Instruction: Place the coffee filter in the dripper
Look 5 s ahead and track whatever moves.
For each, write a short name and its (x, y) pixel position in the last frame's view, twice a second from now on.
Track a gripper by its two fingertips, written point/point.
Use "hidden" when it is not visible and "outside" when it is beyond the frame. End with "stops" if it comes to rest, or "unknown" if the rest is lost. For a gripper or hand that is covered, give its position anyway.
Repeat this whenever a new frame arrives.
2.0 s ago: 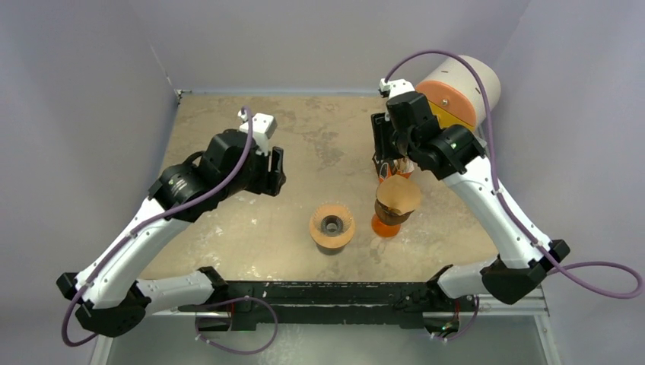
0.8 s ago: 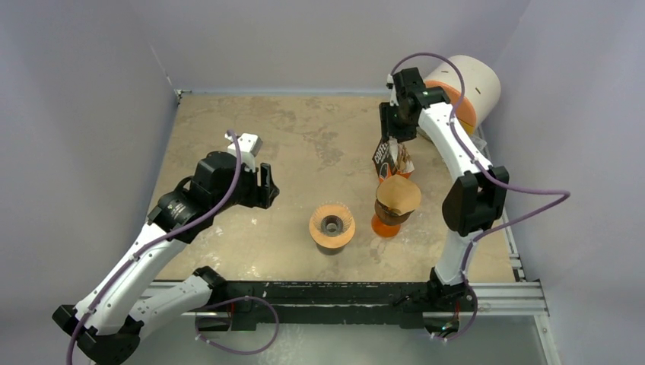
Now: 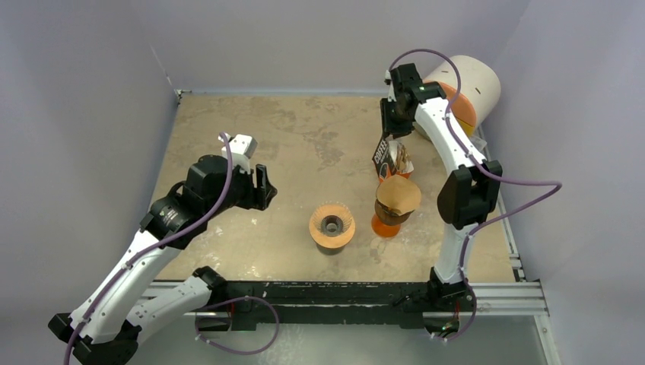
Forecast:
robot's right gripper: (385, 137)/(393, 137) (388, 140)/(396, 139) (393, 143)/(393, 143) (395, 140)/(395, 140) (397, 132)/(397, 132) (397, 133)/(398, 133) (397, 133)/(398, 133) (398, 130)/(398, 130) (399, 130)/(399, 130) (395, 130)/(402, 130) (399, 129)/(405, 128)

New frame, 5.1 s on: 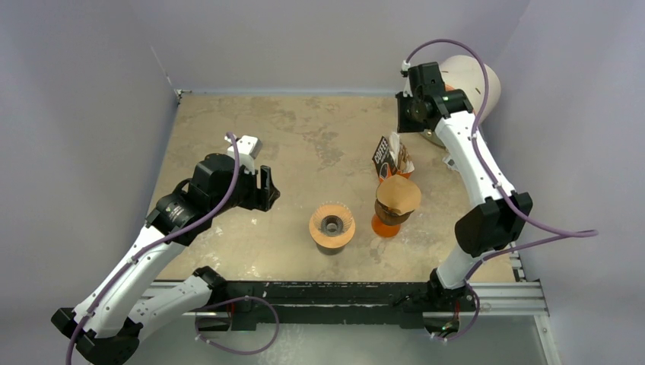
white paper coffee filter: (395, 146) (394, 147) (394, 148) (394, 148) (394, 148) (394, 148) (394, 149) (394, 150) (394, 149) (395, 142) (385, 132)
robot's right gripper: (400, 130)/(404, 129) (399, 136)/(402, 136) (400, 138)/(400, 138) (401, 130)/(401, 130) (396, 126)/(403, 126) (391, 131)/(397, 131) (393, 135)/(398, 135) (396, 140)/(398, 140) (397, 140)/(397, 140) (400, 126)/(400, 126) (403, 113)/(403, 113)

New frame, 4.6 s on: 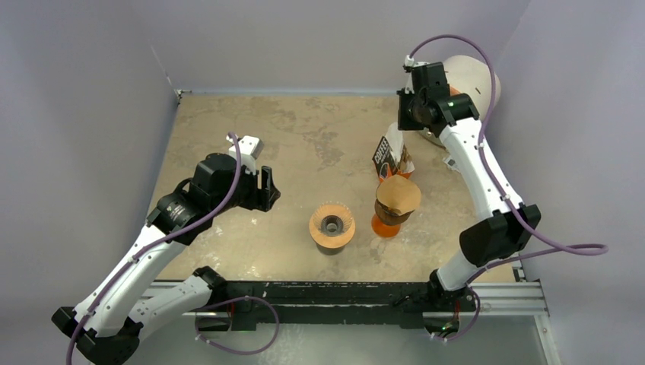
white paper coffee filter: (395, 141) (383, 130) (371, 118) (344, 127) (337, 131) (333, 133) (333, 137) (330, 150) (324, 167) (317, 187) (310, 209)
robot's left gripper: (259, 187)/(279, 193) (259, 187)/(279, 193) (265, 188)/(284, 193) (293, 184)/(309, 186) (321, 174)/(325, 172) (329, 157)/(322, 156) (332, 147)/(325, 147) (327, 147)/(326, 147) (322, 160)/(321, 160) (312, 187)/(312, 188) (305, 216)/(305, 217)
robot's right gripper: (401, 124)/(401, 124) (401, 109)/(401, 109) (379, 104)/(379, 104) (359, 113)/(359, 113) (354, 118)/(354, 118) (352, 120)/(352, 120) (353, 126)/(353, 126) (361, 135)/(361, 135) (368, 152)/(376, 143) (375, 179)/(383, 164) (347, 206)/(352, 195)

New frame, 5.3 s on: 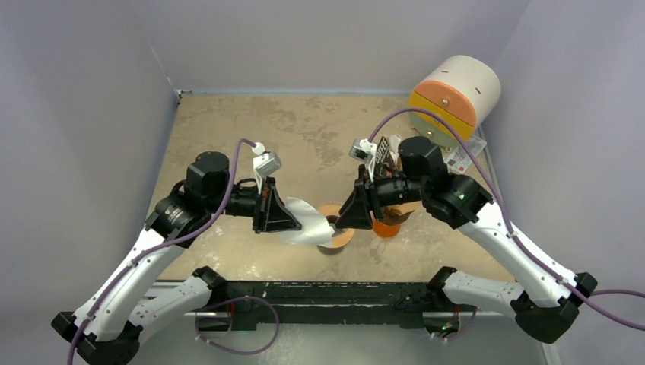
robot's left gripper: (301, 225)/(301, 225) (298, 229)/(298, 230) (296, 228)/(296, 229) (296, 228)/(296, 229) (296, 234)/(296, 235) (296, 237)/(296, 238) (299, 231)/(299, 232) (299, 226)/(299, 226) (299, 225)/(299, 226) (296, 232)/(296, 233) (296, 234)/(296, 235)
robot's right gripper: (336, 223)/(339, 213) (328, 227)/(329, 220) (329, 232)/(330, 226) (327, 233)/(327, 228) stops

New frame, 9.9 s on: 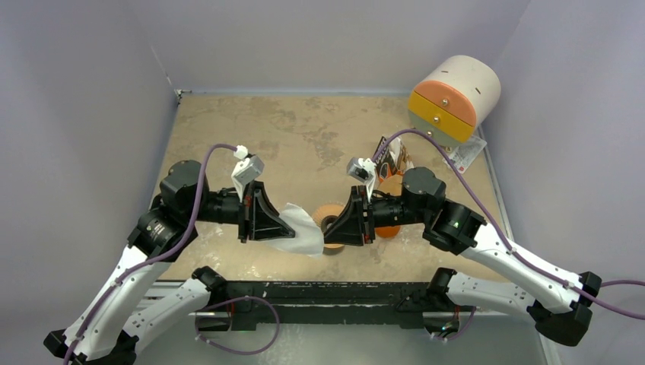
robot's right gripper: (323, 239)/(324, 236) (322, 240)/(322, 236) (320, 240)/(320, 236) (318, 240)/(319, 236) (316, 240)/(317, 237) (314, 239)/(314, 235) (309, 234)/(309, 234) (310, 232)/(310, 232) (309, 232)/(309, 231) (304, 238)/(302, 235) (313, 242)/(308, 238)

